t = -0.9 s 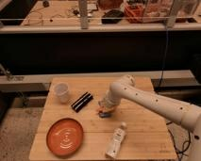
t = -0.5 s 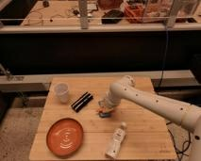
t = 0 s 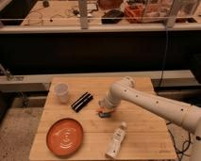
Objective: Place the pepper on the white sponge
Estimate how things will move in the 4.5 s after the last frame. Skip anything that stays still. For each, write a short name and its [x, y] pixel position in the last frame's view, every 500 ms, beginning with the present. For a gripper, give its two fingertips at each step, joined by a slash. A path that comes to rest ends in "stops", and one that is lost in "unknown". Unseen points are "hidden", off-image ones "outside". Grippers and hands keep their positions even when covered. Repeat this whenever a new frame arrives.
robot's right gripper: [105, 112]/[103, 107] [105, 113]/[103, 106] [105, 114]/[103, 105] [105, 115]/[103, 104] [105, 114]/[103, 105] [105, 113]/[103, 105] [104, 111]/[103, 106] [105, 113]/[103, 104] [105, 115]/[103, 102] [105, 113]/[103, 104]

